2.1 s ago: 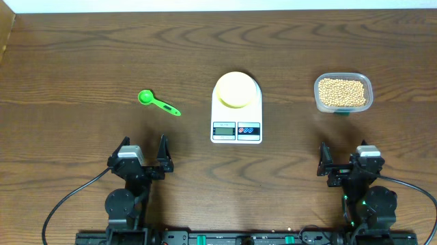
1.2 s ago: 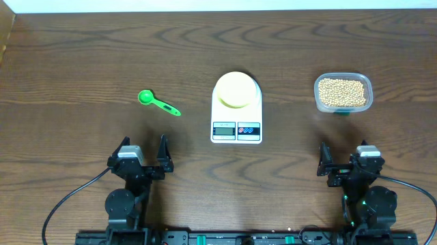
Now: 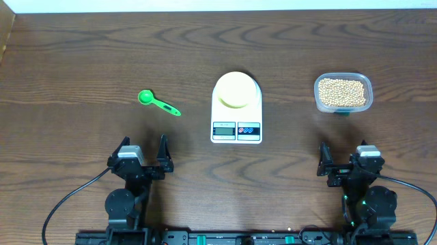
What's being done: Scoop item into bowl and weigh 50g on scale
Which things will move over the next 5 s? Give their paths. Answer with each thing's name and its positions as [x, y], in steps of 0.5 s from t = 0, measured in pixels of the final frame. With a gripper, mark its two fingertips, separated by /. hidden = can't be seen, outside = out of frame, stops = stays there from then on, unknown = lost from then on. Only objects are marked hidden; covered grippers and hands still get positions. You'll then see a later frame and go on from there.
green plastic measuring scoop: [158, 102] [158, 102] [158, 102] [158, 102] [158, 102] [158, 102] [158, 102] [157, 102] [155, 103] [158, 101] [180, 95]
robot's left gripper: [129, 138]/[163, 137] [129, 138]/[163, 137] [141, 137]/[175, 142] [117, 120]/[158, 121] [134, 108]/[168, 106] [111, 88]/[145, 83] [105, 102]/[136, 95] [113, 102]/[142, 95] [126, 101]/[137, 98] [133, 99]/[134, 99] [151, 84]/[152, 84]
robot's right gripper: [323, 144]/[360, 143] [323, 144]/[360, 143] [310, 147]/[346, 138] [336, 143]/[382, 129] [308, 128]/[342, 125] [290, 130]/[318, 132] [283, 110]/[309, 108] [275, 124]/[301, 119] [275, 124]/[300, 119] [275, 124]/[300, 119] [271, 112]/[295, 105]

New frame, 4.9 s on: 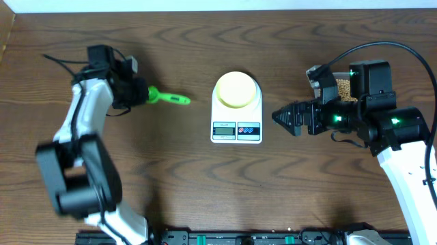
green plastic measuring scoop: [167, 97] [218, 91] [231, 91] [238, 93] [242, 93] [262, 90] [301, 97] hidden hidden hidden hidden
robot's left gripper: [146, 94]/[147, 94] [197, 82]/[197, 82] [212, 81]/[213, 81] [222, 85]/[223, 85] [221, 85]/[223, 85] [216, 95]/[231, 97] [236, 127]/[250, 137] [228, 127]/[253, 146] [228, 128]/[255, 148] [239, 131]/[263, 149] [244, 127]/[268, 145]
robot's right gripper: [273, 115]/[299, 108] [241, 117]/[260, 101] [235, 109]/[250, 99] [240, 102]/[242, 101] [243, 100]/[243, 100] [265, 96]/[265, 96] [308, 106]/[308, 106] [333, 113]/[333, 113] stops

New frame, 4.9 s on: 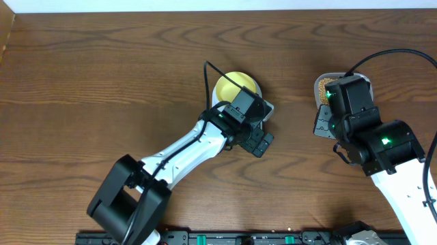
robot's left gripper: [244, 126]/[268, 144] [243, 128]/[268, 146] [245, 129]/[269, 147] [243, 131]/[267, 148] [244, 129]/[268, 147] [243, 130]/[267, 147] [244, 128]/[268, 145] [226, 117]/[256, 134] [204, 112]/[239, 126] [185, 127]/[221, 142] [190, 121]/[224, 140]
robot's right gripper: [332, 115]/[332, 115] [332, 115]/[332, 115] [333, 116]/[333, 116] [333, 116]/[333, 116] [333, 116]/[333, 116] [334, 116]/[334, 116] [335, 115]/[335, 115] [345, 121]/[345, 121] [357, 119]/[357, 119] [357, 117]/[357, 117] [358, 113]/[358, 113]

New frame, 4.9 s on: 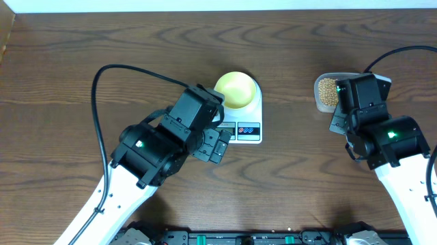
robot's left gripper: [187, 120]/[222, 138] [197, 129]/[230, 149] [197, 129]/[230, 149] [197, 129]/[230, 149] [197, 129]/[230, 149] [198, 128]/[231, 148] [210, 117]/[242, 136] [223, 130]/[251, 146] [252, 130]/[275, 153] [246, 133]/[269, 155] [242, 135]/[265, 156]
robot's right gripper: [356, 114]/[356, 114] [369, 112]/[369, 112] [373, 112]/[373, 112] [368, 113]/[368, 113] [361, 107]/[361, 107] [358, 105]/[358, 105] [358, 104]/[358, 104] [358, 104]/[358, 104] [358, 105]/[358, 105] [361, 104]/[361, 104] [365, 104]/[365, 104]

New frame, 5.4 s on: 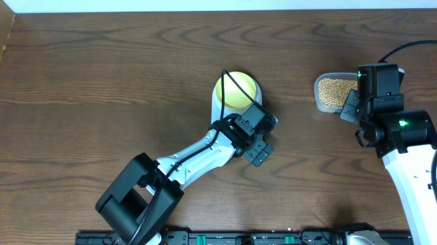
robot's left gripper: [242, 131]/[264, 152] [240, 128]/[263, 148] [242, 128]/[264, 148] [242, 129]/[265, 149] [242, 130]/[264, 150] [241, 132]/[263, 153] [220, 127]/[247, 150] [206, 139]/[235, 160] [198, 138]/[228, 159] [212, 124]/[242, 144] [236, 131]/[262, 149]

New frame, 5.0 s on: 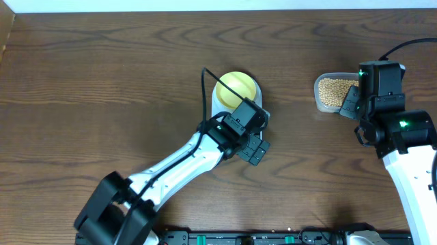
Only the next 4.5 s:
robot's left gripper: [236, 131]/[262, 149] [243, 129]/[268, 147] [245, 128]/[269, 145] [236, 125]/[263, 143] [199, 147]/[229, 167] [184, 152]/[216, 174] stops

